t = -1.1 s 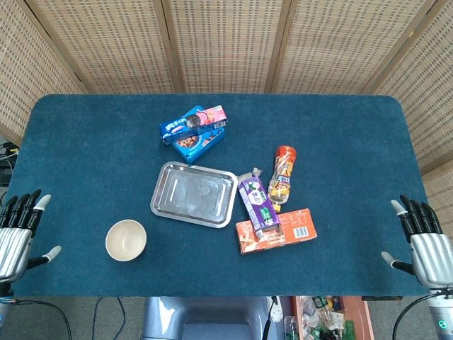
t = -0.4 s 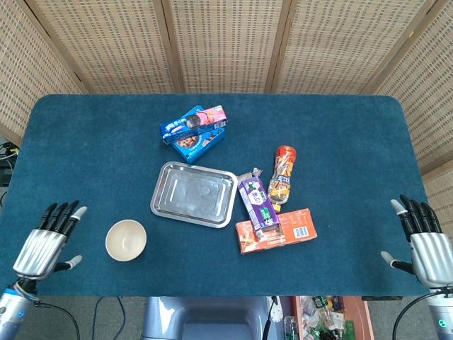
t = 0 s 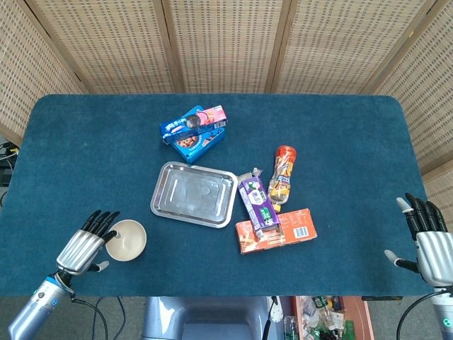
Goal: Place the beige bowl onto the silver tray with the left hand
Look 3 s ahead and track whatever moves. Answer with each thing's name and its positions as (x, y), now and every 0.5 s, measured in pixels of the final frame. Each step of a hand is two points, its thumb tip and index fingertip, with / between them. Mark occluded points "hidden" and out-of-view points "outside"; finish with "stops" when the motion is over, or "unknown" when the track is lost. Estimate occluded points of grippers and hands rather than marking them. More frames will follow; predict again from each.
beige bowl: (126, 240) (126, 240) (120, 232) (145, 206) (179, 192) (187, 192) (187, 192)
left robot hand: (108, 263)/(115, 233) (113, 258)/(119, 239) (111, 253)/(116, 237) (136, 228)/(142, 211) (170, 212)/(176, 196) (166, 211)/(172, 186) (136, 211)/(142, 165)

